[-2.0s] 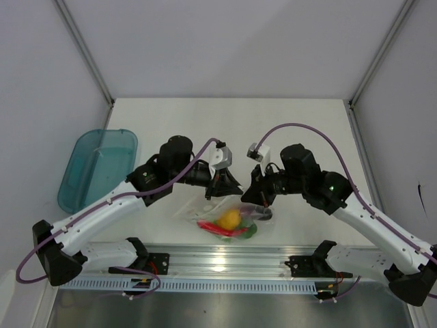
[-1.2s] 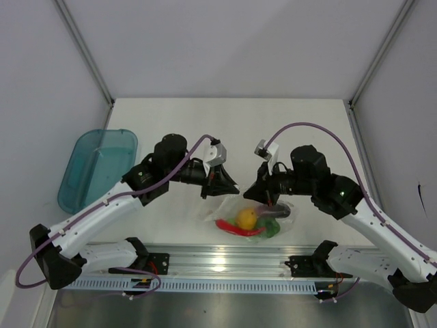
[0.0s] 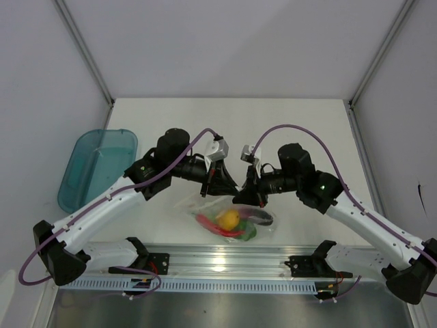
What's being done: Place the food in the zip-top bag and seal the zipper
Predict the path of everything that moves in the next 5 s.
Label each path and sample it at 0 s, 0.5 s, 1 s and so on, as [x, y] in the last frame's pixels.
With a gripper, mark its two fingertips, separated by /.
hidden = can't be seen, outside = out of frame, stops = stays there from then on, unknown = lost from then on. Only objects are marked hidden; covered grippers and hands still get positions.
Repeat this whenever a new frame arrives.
clear zip-top bag of toy food: [229, 217] [248, 213] [258, 211] [259, 209] [257, 209] [253, 209] [237, 211] [225, 212] [227, 212] [228, 219] [229, 221]
robot's left gripper: [240, 192]/[240, 193] [239, 189]/[239, 190] [238, 189]/[238, 190] [239, 189]/[238, 192] [236, 180]/[236, 193] [233, 186]/[234, 191] [228, 191]/[228, 191] [226, 198]/[226, 198] [226, 189]/[226, 201] [232, 182]/[233, 190] [234, 193]/[234, 194]
robot's right gripper: [232, 201]/[232, 201] [240, 194]/[240, 194] [246, 187]/[246, 187] [243, 186]/[243, 186] [240, 185]/[240, 185] [237, 187]/[237, 187] [231, 204]/[234, 194] [224, 199]/[224, 199] [226, 201]/[226, 201] [227, 205]/[227, 205] [228, 205]/[228, 205]

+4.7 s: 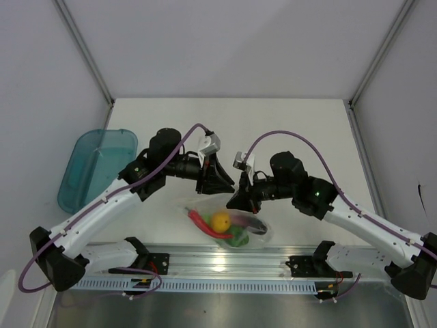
clear zip-top bag of toy food: [227, 220] [231, 221] [233, 221] [232, 218] [231, 216] [230, 216] [240, 212] [251, 205] [257, 194] [261, 183] [258, 180]
robot's left gripper: [234, 184]/[234, 190] [232, 194]/[232, 196] [233, 190]/[231, 198] [231, 185]/[231, 192] [230, 186]/[230, 191] [230, 189]/[230, 189] [229, 191]/[229, 191] [228, 192]/[228, 192] [223, 191]/[223, 191] [216, 191]/[216, 191] [208, 191]/[208, 191]
robot's right gripper: [226, 206]/[226, 206] [229, 205]/[229, 205] [229, 204]/[229, 204] [228, 203]/[228, 203] [227, 202]/[227, 202] [226, 202]/[226, 202] [230, 195]/[230, 195] [241, 183]/[241, 183] [256, 171]/[256, 171] [272, 158]/[272, 158] [281, 153]/[281, 153]

